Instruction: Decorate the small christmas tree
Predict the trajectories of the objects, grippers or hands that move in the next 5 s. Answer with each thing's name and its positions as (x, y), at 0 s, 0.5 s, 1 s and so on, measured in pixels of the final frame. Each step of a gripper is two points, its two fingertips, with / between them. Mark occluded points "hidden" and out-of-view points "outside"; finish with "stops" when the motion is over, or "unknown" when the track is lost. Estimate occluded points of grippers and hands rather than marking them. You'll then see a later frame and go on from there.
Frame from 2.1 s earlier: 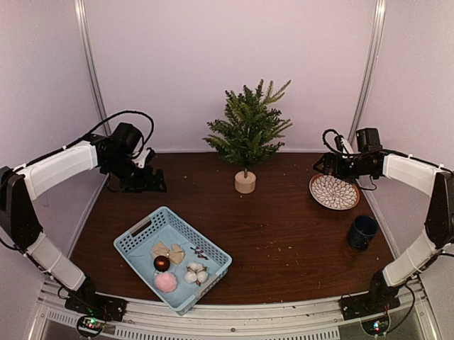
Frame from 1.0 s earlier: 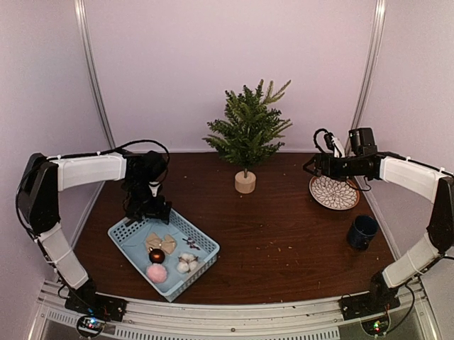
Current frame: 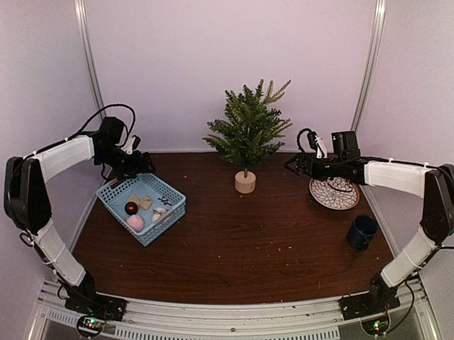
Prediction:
small green Christmas tree: (248, 135) (248, 135) (248, 135) (249, 133) (244, 140) (243, 161) (243, 167) stops
robot's left gripper: (137, 177)/(157, 171) (209, 182)/(220, 175) (225, 170)/(233, 163) (232, 177)/(238, 171) (233, 187)/(238, 182) (231, 210)/(236, 206) (224, 221)/(234, 215) (203, 201)/(216, 192) (126, 181)/(140, 169) (137, 195)/(148, 187) (149, 194)/(150, 192)
robot's right gripper: (285, 166)/(301, 171) (270, 172)/(281, 181) (262, 166)/(269, 173) (253, 170)/(258, 175) (250, 179)/(253, 183) (250, 201)/(253, 204) (254, 209)/(258, 213) (277, 191)/(281, 196) (305, 161)/(313, 168) (307, 147)/(317, 152) (309, 132)/(320, 138)

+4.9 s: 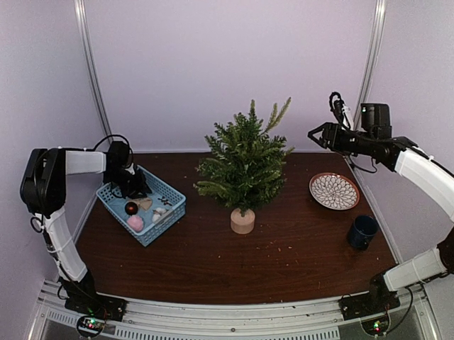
small green Christmas tree: (243, 167) (243, 167) (243, 167) (243, 167) (243, 167) (243, 167) (243, 167) (242, 170) (242, 174) (240, 176) (242, 172)
wire string lights with white battery box: (138, 202) (137, 197) (117, 165) (154, 109) (161, 81) (153, 104) (181, 85) (162, 91) (157, 92) (158, 96) (169, 87)
robot's left gripper: (147, 195)/(151, 192) (141, 167)/(141, 167) (130, 120)/(130, 120) (131, 55)/(131, 55) (144, 24)/(144, 24) (154, 19)/(154, 19) (160, 10)/(159, 10) (159, 3)/(159, 3) (161, 7)/(161, 7) (160, 12)/(160, 12) (153, 30)/(153, 30)
robot's right gripper: (309, 135)/(320, 140) (312, 116)/(321, 121) (301, 95)/(309, 98) (287, 90)/(294, 90) (266, 97)/(272, 94) (244, 119)/(251, 111) (205, 150)/(215, 132) (183, 159)/(197, 138) (169, 157)/(180, 141) (171, 150)/(171, 149) (191, 122)/(191, 122)

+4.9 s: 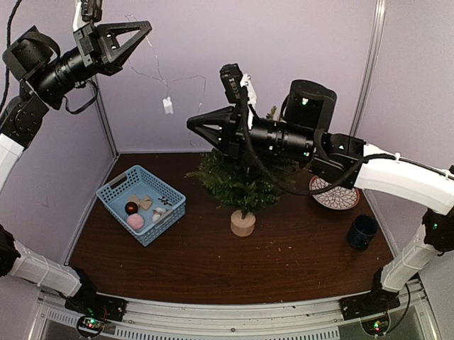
wire string lights with white battery box: (169, 86) (168, 93) (166, 100) (165, 106) (175, 113) (184, 147) (191, 148) (198, 142) (214, 176) (224, 188) (226, 201)
robot's left gripper: (151, 26)/(151, 26) (157, 43)/(157, 43) (153, 54)/(153, 54) (154, 66)/(154, 66) (140, 108)/(140, 108) (153, 181)/(153, 181) (152, 195)/(152, 195) (155, 203)/(155, 203) (156, 195)/(163, 203) (165, 142)/(171, 159) (229, 150)/(229, 188)
robot's right gripper: (189, 124)/(189, 123) (194, 122)/(195, 121) (194, 125)/(194, 125) (196, 125)/(196, 125) (225, 129)/(225, 129) (245, 170)/(245, 170) (241, 149)/(241, 148) (249, 142)/(249, 142) (256, 152)/(256, 151) (251, 174)/(251, 174) (249, 203)/(249, 203)

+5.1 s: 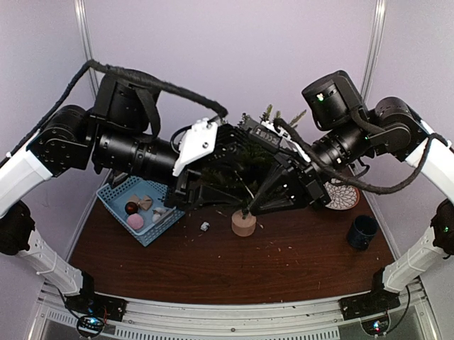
wire string lights with white battery box: (227, 204) (232, 208) (241, 202) (245, 179) (244, 168) (239, 156) (233, 161) (232, 164) (232, 166) stops
robot's left gripper: (240, 167)/(238, 200) (250, 186)/(250, 190) (251, 159)/(252, 160) (238, 121)/(238, 122) (237, 118)/(237, 118) (209, 93)/(209, 94) (207, 123)/(207, 123) (213, 132)/(213, 132) (223, 142)/(223, 143) (225, 151)/(225, 151) (224, 156)/(224, 156)
robot's right gripper: (252, 212)/(252, 211) (258, 209)/(258, 209) (279, 187)/(273, 169) (277, 179)/(278, 163) (271, 157)/(273, 149) (290, 117)/(290, 117) (281, 129)/(282, 129) (290, 130)/(290, 129) (290, 133)/(290, 133) (280, 144)/(280, 144) (281, 135)/(281, 135)

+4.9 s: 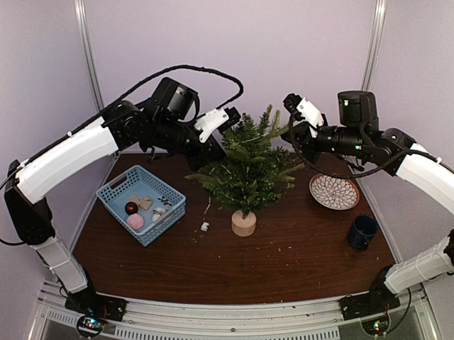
light blue basket of ornaments: (142, 205) (142, 205) (142, 205) (142, 205) (142, 205) (142, 205) (142, 205) (139, 203) (131, 200) stops
robot's left gripper: (224, 156)/(224, 156) (225, 156)/(225, 156) (224, 157)/(224, 157) (211, 147)/(220, 158) (190, 153)/(204, 170) (159, 161)/(173, 165) (180, 191)/(192, 191) (188, 209)/(197, 208) (171, 214)/(179, 214) (190, 223)/(197, 223) (191, 231)/(200, 232)
robot's right gripper: (282, 136)/(282, 136) (275, 152)/(275, 152) (273, 154)/(273, 154) (271, 156)/(276, 150) (273, 158)/(284, 141) (277, 163)/(291, 139) (287, 170)/(301, 144) (294, 169)/(309, 145) (300, 169)/(315, 146) (305, 167)/(321, 143) (306, 167)/(322, 144)

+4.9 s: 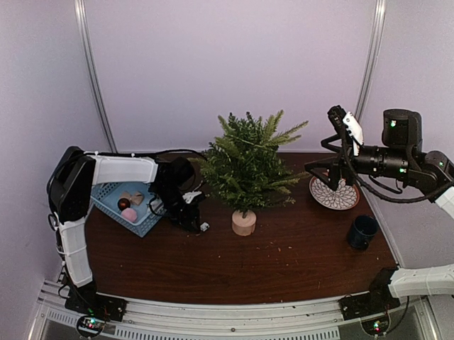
wire string lights with white battery box: (230, 169) (230, 169) (230, 169) (230, 169) (230, 169) (230, 169) (230, 169) (230, 169) (230, 169) (227, 170) (220, 173)
robot's left gripper: (192, 232)/(199, 232) (193, 229)/(203, 230) (198, 228)/(206, 230) (199, 227)/(204, 228) (198, 226)/(206, 227) (198, 223)/(206, 225) (199, 223)/(202, 224) (198, 222)/(205, 224) (194, 223)/(202, 225) (195, 223)/(199, 225) (176, 203)/(180, 204)

